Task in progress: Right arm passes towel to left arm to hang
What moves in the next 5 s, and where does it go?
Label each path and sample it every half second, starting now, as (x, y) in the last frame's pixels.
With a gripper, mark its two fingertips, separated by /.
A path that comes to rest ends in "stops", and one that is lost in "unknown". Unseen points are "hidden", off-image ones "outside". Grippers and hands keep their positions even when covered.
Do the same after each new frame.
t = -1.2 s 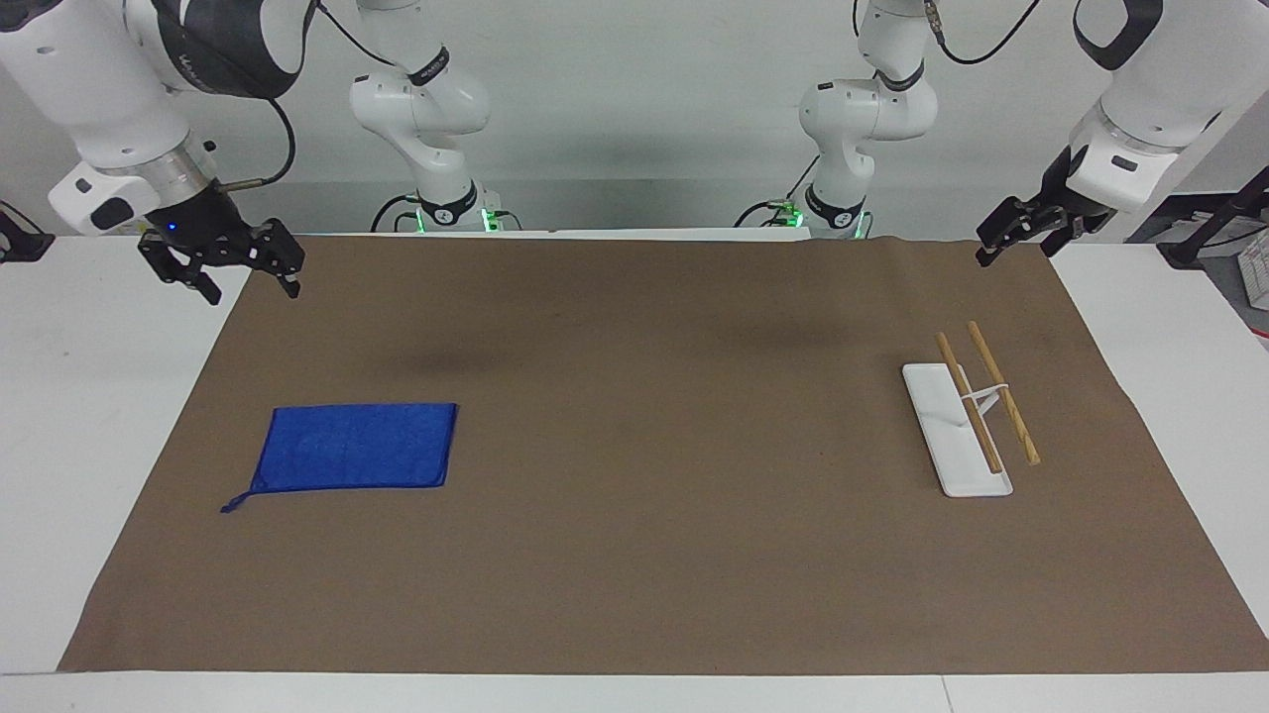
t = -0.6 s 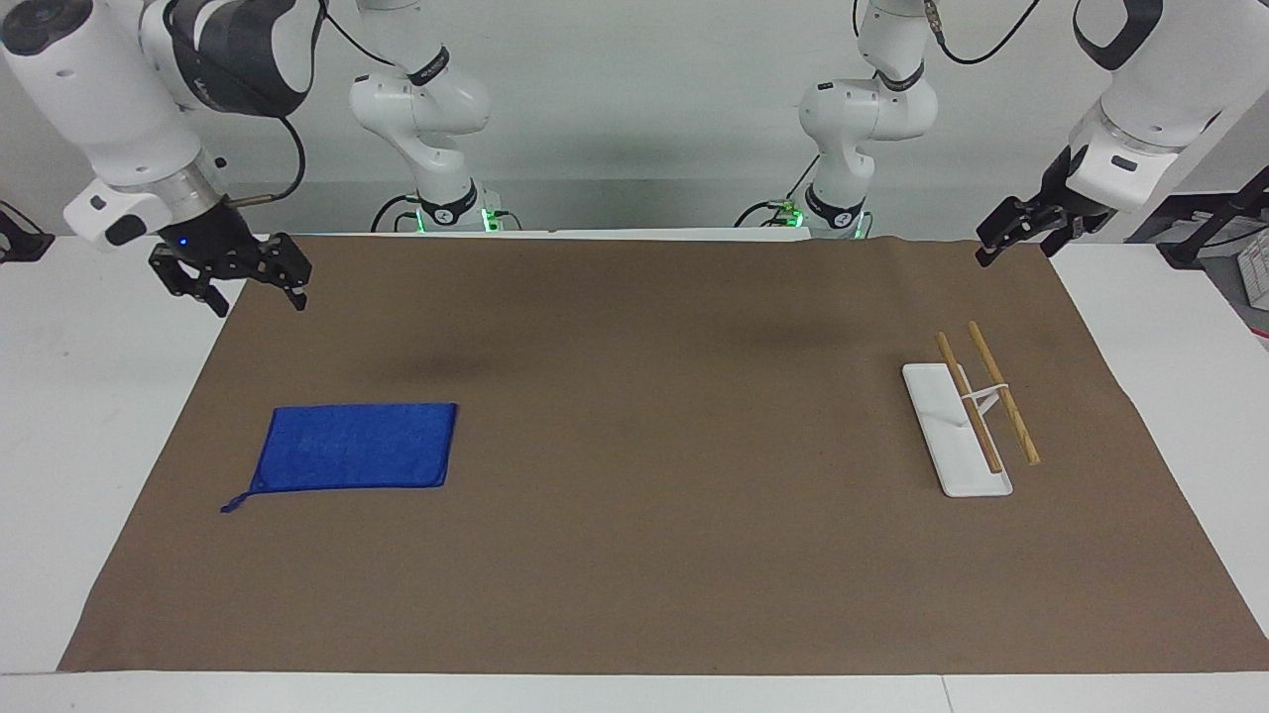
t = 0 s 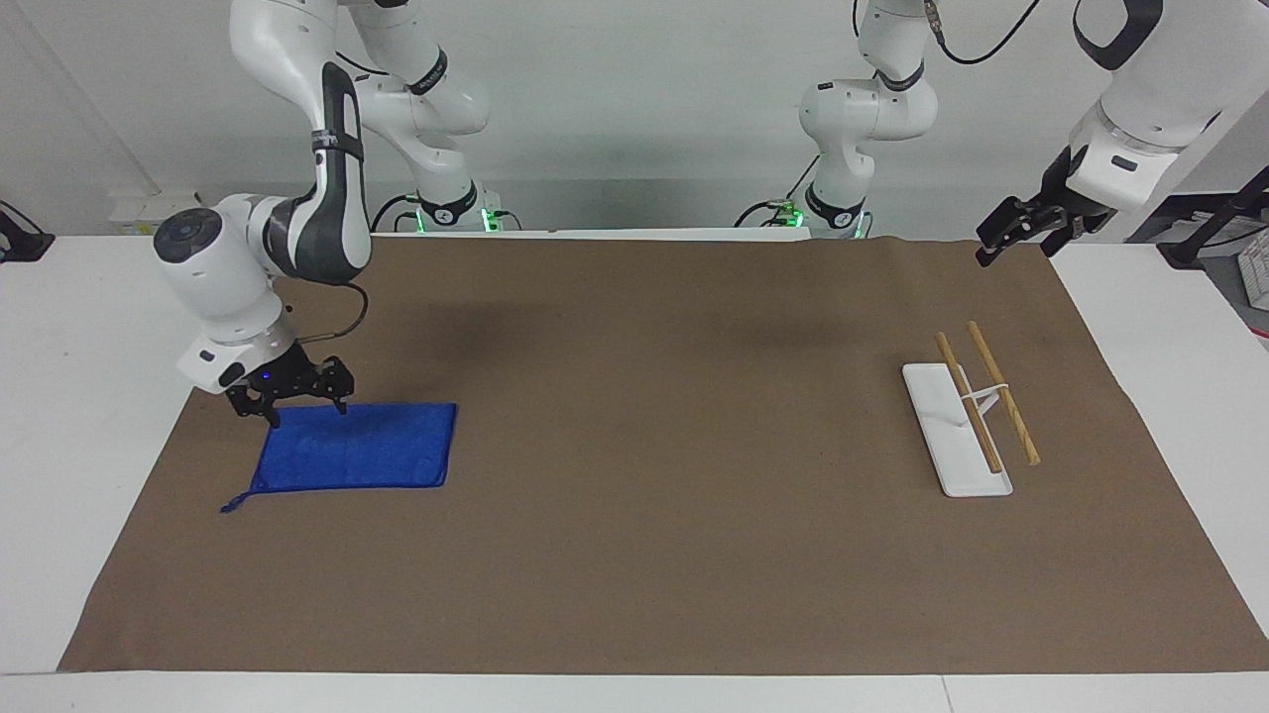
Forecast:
blue towel: (355, 448) (355, 448) (355, 447) (356, 444) (397, 409) (531, 345) (696, 327) (742, 326) stops
robot's left gripper: (986, 260)/(1046, 250) (986, 260)/(1046, 250) (986, 260)/(1046, 250) (986, 260)/(1046, 250) (985, 260)/(1045, 250) (983, 259)/(1041, 248) (906, 303)/(926, 267) (848, 331)/(831, 284) (821, 339)/(794, 293) (773, 370)/(755, 334) (764, 359)/(763, 357)
robot's right gripper: (280, 420)/(342, 409) (286, 449)/(344, 435) (295, 452)/(349, 440) (319, 445)/(329, 443) (347, 403)/(350, 402) (534, 317)/(537, 318) (681, 298)/(682, 299) (730, 294)/(731, 296) stops

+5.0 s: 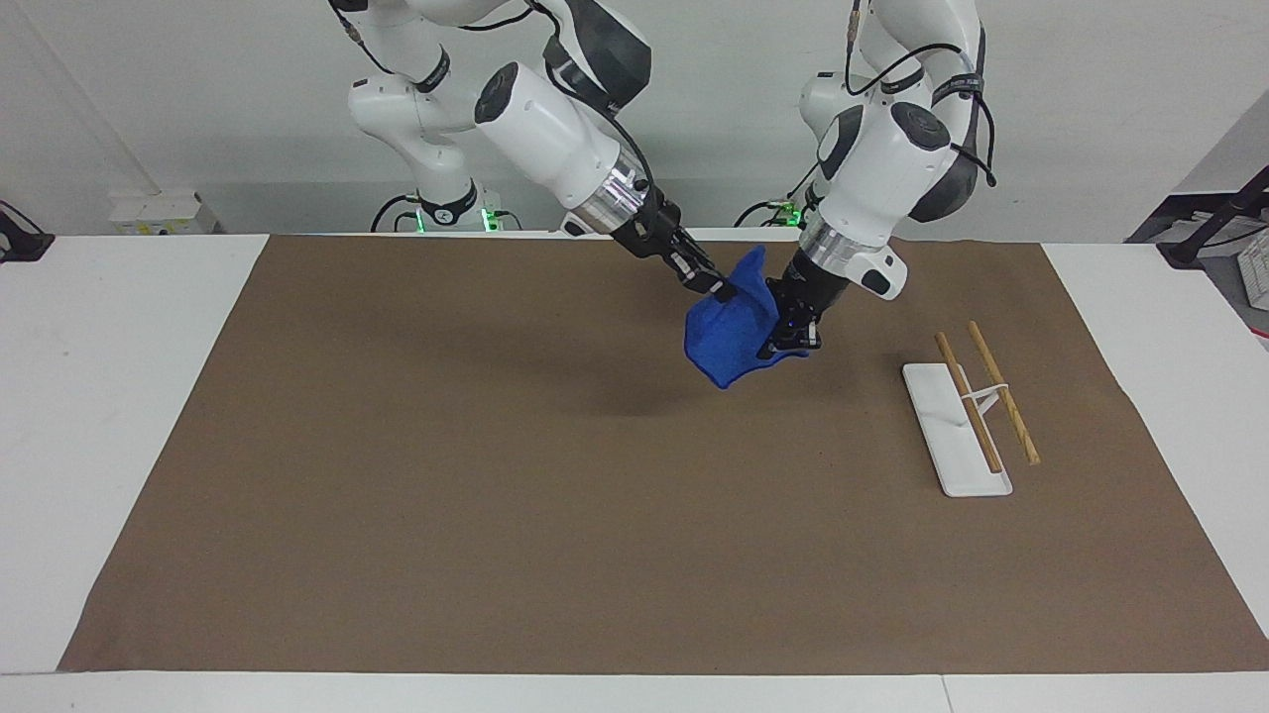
blue towel: (738, 327) (735, 324) (799, 378) (896, 409) (968, 402) (999, 402) (1016, 404) (1000, 405) (980, 414) stops
robot's left gripper: (764, 358)/(763, 357) (767, 359)/(766, 358) (815, 376)/(814, 375) (920, 395)/(919, 394) (1002, 399)/(1001, 398) (1069, 402)/(1069, 401) (1080, 403)/(1079, 401) (1055, 393)/(1053, 390) (1070, 397)/(1056, 375) (1092, 381)/(1081, 343) (1043, 319)/(1077, 290)
robot's right gripper: (729, 293)/(730, 295) (726, 288)/(731, 296) (646, 284)/(690, 293) (416, 320)/(480, 313) (235, 301)/(306, 294) (243, 278)/(312, 275) stops

